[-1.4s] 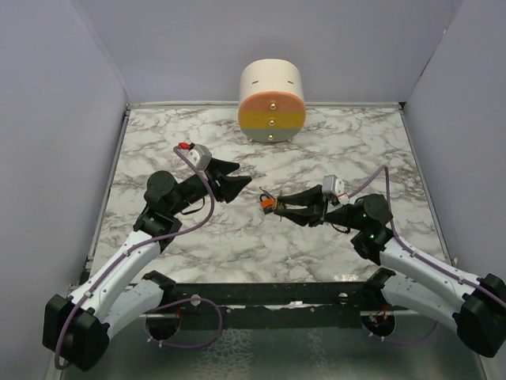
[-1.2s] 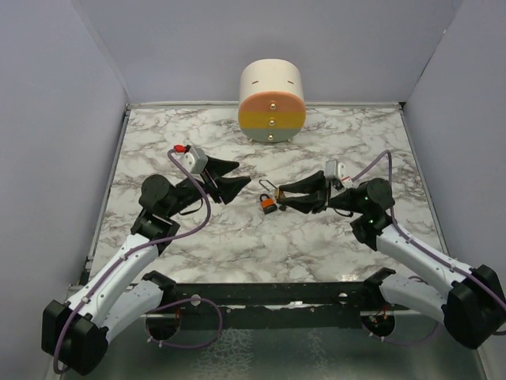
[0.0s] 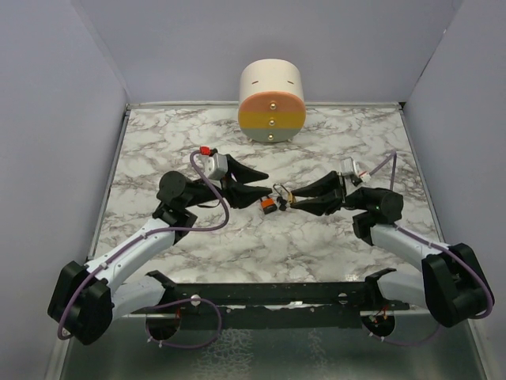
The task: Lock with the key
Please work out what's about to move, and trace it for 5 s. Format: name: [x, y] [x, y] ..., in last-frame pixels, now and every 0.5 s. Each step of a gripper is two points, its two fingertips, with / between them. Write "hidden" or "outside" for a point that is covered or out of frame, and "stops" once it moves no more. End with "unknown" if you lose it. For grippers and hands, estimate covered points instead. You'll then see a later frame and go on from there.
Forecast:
brass padlock: [286, 194] [286, 192] [285, 190] [282, 185] [280, 179] [281, 178] [282, 179] [283, 179] [283, 179] [282, 177] [285, 176]
small silver keys: [296, 207] [293, 205] [290, 203] [285, 199] [283, 193] [284, 192] [285, 192] [286, 192] [287, 192] [286, 190] [288, 188]
robot's left gripper: [269, 176]/[272, 188] [277, 181]/[278, 191] [281, 186]/[282, 188] [282, 179]/[282, 180] [278, 173]/[279, 174] [280, 172]/[280, 172] [281, 173]/[281, 173] [281, 175]/[281, 175] [283, 175]/[283, 175] [282, 174]/[283, 175] [287, 173]/[287, 173]
robot's right gripper: [292, 201]/[291, 193] [293, 199]/[293, 191] [291, 199]/[291, 191] [281, 193]/[283, 185] [279, 187]/[282, 179] [278, 184]/[283, 177] [279, 183]/[285, 176] [281, 184]/[286, 176] [281, 184]/[286, 177] [279, 182]/[284, 175] [281, 180]/[287, 173]

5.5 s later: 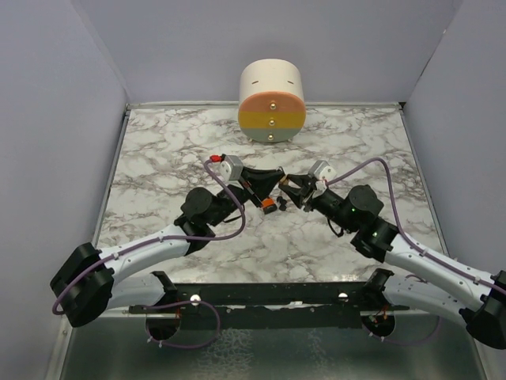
brass padlock: [283, 179] [262, 181] [249, 180] [244, 180] [247, 187] [251, 190] [254, 192] [255, 192] [254, 189] [247, 168] [235, 196]
small silver keys: [286, 190] [265, 178] [255, 181] [248, 191] [249, 198] [255, 200] [258, 202] [259, 203] [257, 203] [255, 208] [254, 198]
robot's left gripper: [283, 174]/[284, 174] [266, 179]/[267, 179] [244, 168]/[245, 168] [246, 173]/[246, 174] [246, 179]/[247, 180] [250, 183]/[250, 184] [252, 184]/[253, 185] [253, 184]/[253, 185] [251, 180]/[251, 180] [243, 161]/[244, 161] [235, 186]/[235, 187]
robot's right gripper: [280, 182]/[285, 176] [271, 182]/[280, 172] [280, 184]/[283, 181] [262, 184]/[270, 170] [259, 201]/[260, 188] [261, 203]/[260, 188] [256, 208]/[255, 193] [254, 201]/[253, 200] [253, 202]/[253, 201] [254, 213]/[254, 212] [254, 199]/[255, 197]

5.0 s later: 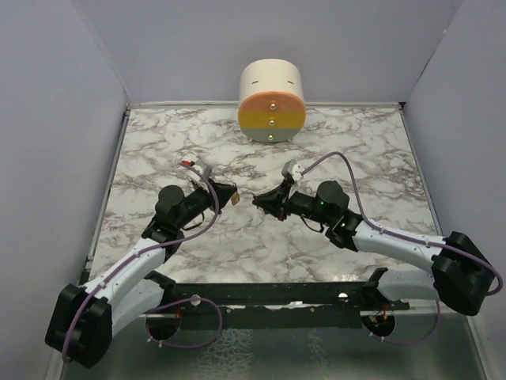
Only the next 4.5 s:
brass padlock: [235, 196] [225, 207] stops
small silver keys: [254, 198] [249, 193] [241, 196] [238, 202] [236, 203] [237, 207] stops
robot's left gripper: [235, 186]/[236, 186] [224, 195]/[225, 195] [227, 199]/[227, 199] [222, 200]/[226, 200] [217, 190]/[229, 191] [209, 181]/[229, 183] [202, 180]/[224, 181] [190, 176]/[215, 176] [181, 174]/[207, 173] [177, 175]/[204, 172]
robot's right gripper: [254, 199]/[255, 197] [249, 198]/[250, 197] [241, 200]/[242, 199] [240, 207]/[241, 206] [239, 207]/[240, 207] [235, 208]/[238, 206] [235, 206]/[242, 201] [302, 160]/[310, 159] [375, 155]/[382, 159] [375, 156]/[382, 160]

